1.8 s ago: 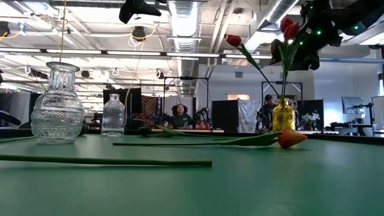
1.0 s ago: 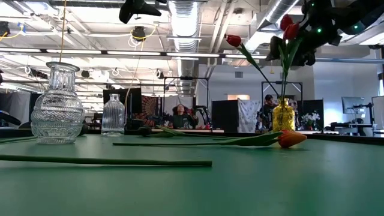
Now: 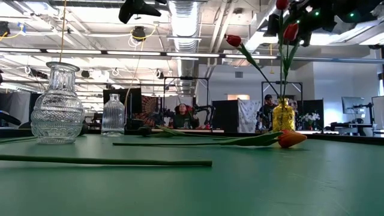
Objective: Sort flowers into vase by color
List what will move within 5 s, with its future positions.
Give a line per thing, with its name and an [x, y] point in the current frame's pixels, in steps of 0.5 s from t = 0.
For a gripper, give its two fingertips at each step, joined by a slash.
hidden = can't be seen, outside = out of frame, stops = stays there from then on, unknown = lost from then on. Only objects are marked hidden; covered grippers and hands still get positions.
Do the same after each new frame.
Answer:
red tulip: [282, 54] [282, 54] [282, 54] [282, 55] [282, 56] [282, 57] [282, 56] [282, 55] [282, 56] [281, 63] [285, 81]
robot's right gripper: [263, 36]/[278, 43] [264, 37]/[276, 43] [265, 38]/[275, 43] [264, 38]/[276, 44] [262, 41]/[277, 48] [262, 43]/[277, 50] [261, 41]/[276, 47] [264, 40]/[274, 45] [268, 42]/[270, 43] [265, 40]/[272, 43] [263, 38]/[276, 43]

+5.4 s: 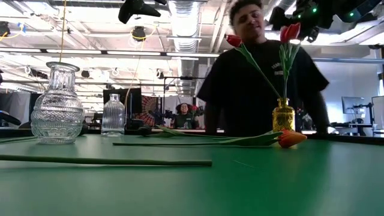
orange tulip: [216, 140] [216, 140] [216, 140] [216, 140] [216, 140] [216, 140] [217, 135] [220, 105] [224, 76] [183, 36] [139, 13]
robot's left gripper: [161, 15]/[165, 4] [162, 12]/[166, 1] [164, 7]/outside [181, 3]/outside [201, 37]/[201, 25] [222, 77]/[223, 71] [223, 132]/[226, 131] [218, 147]/[220, 149] [219, 115]/[219, 115] [200, 4]/[200, 4] outside
robot's right gripper: [272, 28]/[285, 36] outside outside outside outside [325, 4]/[312, 35] [333, 13]/[319, 43] [329, 16]/[316, 45] [307, 28]/[302, 51] [297, 25]/[294, 49] [274, 17]/[273, 40]

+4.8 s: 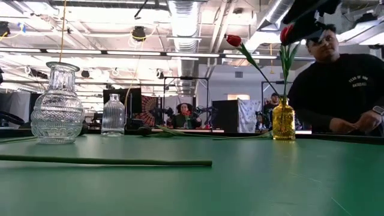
orange tulip: [141, 8] [133, 24] [125, 40] [125, 46] [127, 54] [125, 64] [125, 62] [123, 69] [120, 76] [116, 83] [118, 86]
robot's left gripper: outside [143, 9]/[143, 9] [125, 34]/[125, 34] [129, 42]/[129, 42] [130, 48]/[130, 48] [127, 57]/[127, 57] [129, 56]/[129, 56] [124, 64]/[124, 64] [122, 74]/[122, 74] [121, 80]/[123, 77] [121, 84]/[126, 77]
robot's right gripper: [280, 23]/[280, 45] [268, 11]/[268, 34] [267, 9]/[266, 33] stops

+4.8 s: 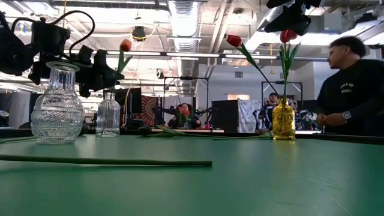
robot's left gripper: [120, 83]/[124, 77] [127, 88]/[133, 82] [110, 89]/[116, 85] [107, 80]/[109, 71] [112, 65]/[107, 47] [155, 29]/[149, 9] [204, 59]/[210, 48] [225, 121]/[238, 119] [228, 130]/[241, 132] [221, 135]/[234, 136] [217, 138]/[228, 139]
robot's right gripper: [266, 7]/[264, 31] [266, 7]/[264, 31] [265, 5]/[263, 30] [262, 6]/[262, 30] [262, 7]/[262, 31] [262, 8]/[262, 31] [261, 9]/[261, 32] [258, 12]/[260, 35] [256, 11]/[260, 35] [255, 10]/[258, 33] [255, 8]/[258, 32]

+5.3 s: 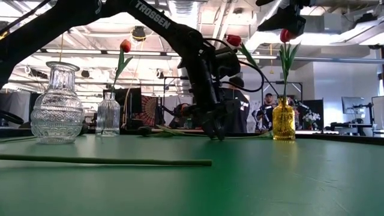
orange tulip: [252, 136] [249, 134] [233, 124] [215, 128] [211, 136] [211, 137] [211, 137] [211, 137] [218, 126] [234, 97] hidden
robot's left gripper: [212, 140]/[220, 141] [216, 139]/[216, 139] [198, 103]/[198, 103] [159, 93]/[159, 93] [159, 88]/[155, 85] [194, 97]/[202, 92] [195, 120]/[205, 116] [195, 129]/[202, 127] [182, 151]/[186, 152] [205, 110]/[205, 110] [211, 17]/[211, 17]
robot's right gripper: [256, 4]/[258, 29] outside/[267, 18] outside/[293, 8] outside/[298, 27] [311, 4]/[317, 42] outside/[330, 38] [340, 0]/[325, 39] [313, 3]/[307, 39] [299, 6]/[297, 40] [299, 13]/[296, 43] [301, 19]/[299, 48]

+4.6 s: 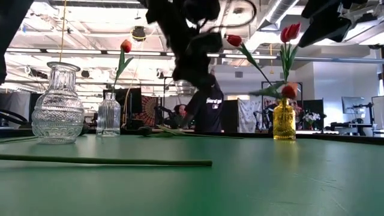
robot's left gripper: [210, 95]/[210, 95] [208, 1]/[208, 1] outside outside outside outside outside outside outside outside outside
robot's right gripper: [301, 17]/[299, 47] [296, 17]/[296, 47] outside/[271, 26] outside outside outside outside outside outside outside outside

